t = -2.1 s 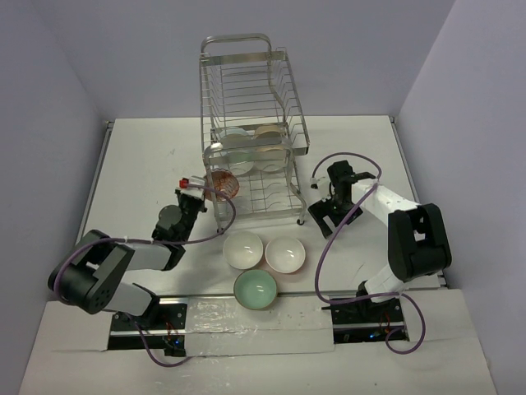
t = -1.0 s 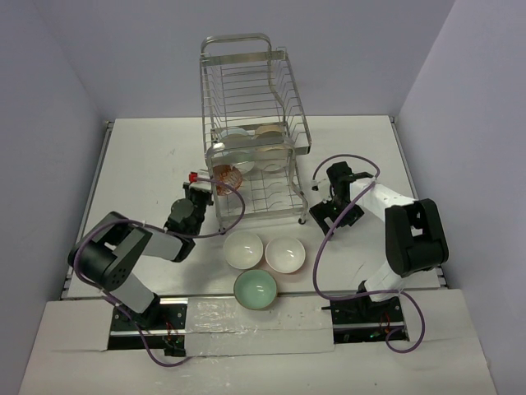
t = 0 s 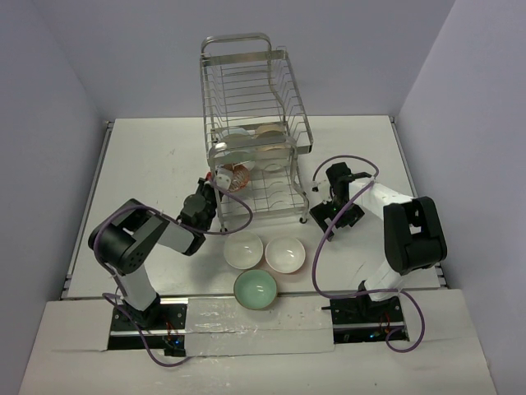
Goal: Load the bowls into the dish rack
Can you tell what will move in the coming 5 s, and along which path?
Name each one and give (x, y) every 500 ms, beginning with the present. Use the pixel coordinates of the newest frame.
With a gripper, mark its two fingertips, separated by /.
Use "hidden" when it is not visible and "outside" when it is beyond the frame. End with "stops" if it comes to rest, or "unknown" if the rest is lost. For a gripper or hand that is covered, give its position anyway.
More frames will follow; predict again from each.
robot's left gripper: (216, 170)/(216, 170) (221, 170)/(221, 170) (220, 174)/(221, 174) (220, 174)/(220, 175) (220, 174)/(221, 174) (221, 176)/(221, 176) (221, 176)/(222, 176) (222, 170)/(223, 170) (221, 173)/(221, 173) (221, 173)/(222, 173) (230, 173)/(230, 174)

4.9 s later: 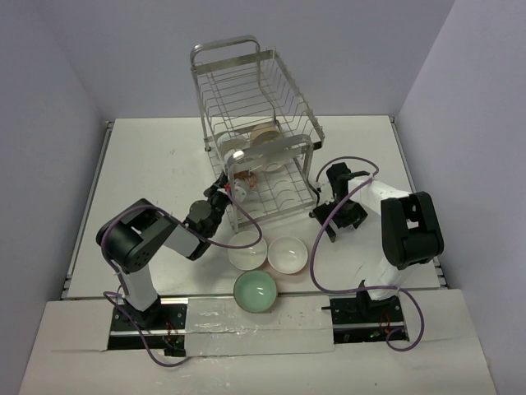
red patterned bowl: (241, 179) (247, 180) (251, 183) (251, 184) (250, 185) stops
robot's left gripper: (226, 173)/(226, 173) (232, 173)/(233, 174) (234, 175)/(237, 177) (231, 174)/(238, 180) (230, 176)/(238, 181) (227, 178)/(236, 183) (226, 180)/(234, 184) (223, 177)/(232, 182) (154, 153)/(165, 151) (128, 184)/(142, 182) (126, 206)/(139, 203)
robot's right gripper: (332, 240)/(355, 228) (332, 240)/(355, 228) (333, 240)/(355, 229) (333, 240)/(355, 229) (333, 240)/(355, 229) (333, 240)/(356, 229) (333, 241)/(356, 230) (333, 241)/(356, 230) (333, 240)/(356, 230) (337, 237)/(360, 226) (349, 213)/(374, 205)

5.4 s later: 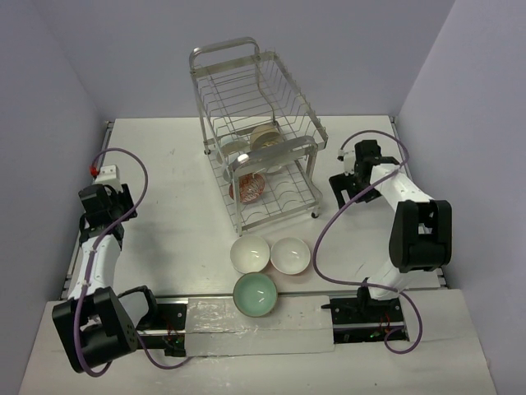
red patterned bowl: (247, 188) (244, 189) (236, 192) (230, 194) stops
two-tier metal dish rack: (257, 142) (255, 143) (248, 147) (243, 149) stops
robot's right gripper: (340, 209)/(364, 201) (325, 211)/(348, 201) (315, 215)/(337, 202) (304, 221)/(323, 205) (302, 220)/(321, 203) (313, 212)/(334, 200) (308, 229)/(325, 219) (304, 244)/(317, 236) (304, 247)/(312, 243) (302, 247)/(309, 244) (303, 250)/(306, 249)

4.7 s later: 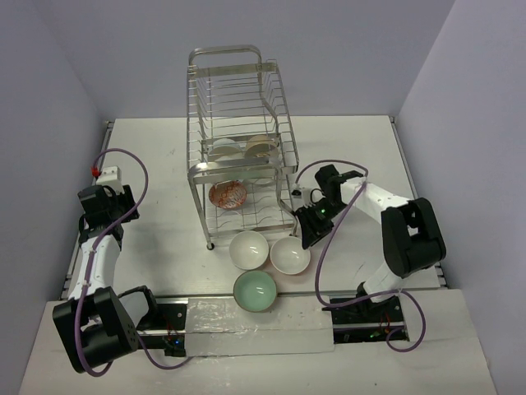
orange bowl with white interior: (290, 255) (293, 256) (294, 257) (317, 229) (335, 198) (324, 162) (308, 163) (286, 173) (279, 177) (278, 184) (272, 178)
robot's left gripper: (122, 207)/(135, 205) (123, 208)/(136, 205) (122, 208)/(135, 206) (122, 208)/(135, 206) (123, 209)/(134, 206) (120, 210)/(131, 208) (118, 210)/(129, 208) (107, 205)/(119, 202) (102, 205)/(114, 202) stops
robot's right gripper: (302, 248)/(309, 245) (304, 250)/(305, 250) (306, 250)/(306, 250) (336, 230)/(336, 230) (352, 192)/(352, 192) (344, 154)/(344, 154) (324, 159)/(324, 159) (306, 166)/(306, 166) (298, 171)/(298, 171) (296, 177)/(296, 177) (291, 171)/(291, 171)

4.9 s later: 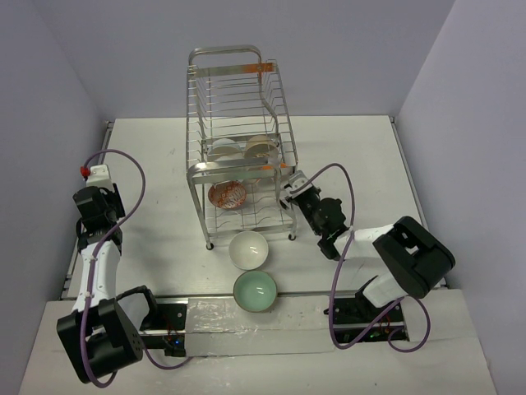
orange bowl with white interior: (273, 178) (269, 180) (266, 187) (264, 188) (265, 181) (264, 182) (262, 184) (260, 188) (258, 191) stops
robot's right gripper: (292, 171)/(292, 171) (287, 173)/(287, 173) (283, 177)/(283, 177) (281, 179)/(281, 179) (282, 176)/(282, 176) (282, 176)/(282, 176) (278, 178)/(278, 178) (277, 179)/(277, 179) (275, 182)/(276, 182) (272, 185)/(278, 181) (269, 187)/(276, 181)

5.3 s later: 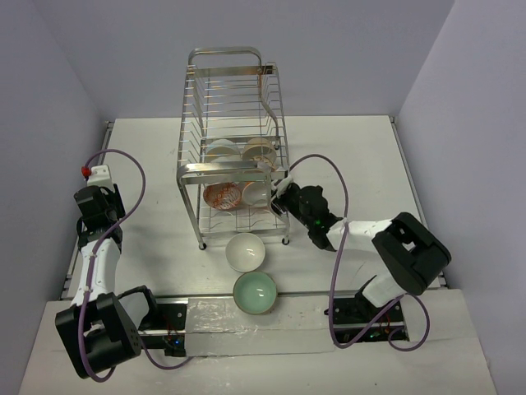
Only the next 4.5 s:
robot's left gripper: (103, 206)/(115, 203) (103, 206)/(116, 203) (105, 205)/(118, 203) (108, 206)/(121, 204) (111, 203)/(124, 201) (115, 204)/(127, 202) (115, 205)/(128, 203) (118, 204)/(130, 203) stops
robot's right gripper: (268, 188)/(275, 181) (269, 191)/(277, 182) (278, 192)/(285, 183) (299, 191)/(308, 182) (324, 210)/(332, 200) (317, 238)/(320, 223) (297, 273)/(296, 259) (284, 276)/(286, 265) (276, 279)/(277, 269) (284, 288)/(285, 278)

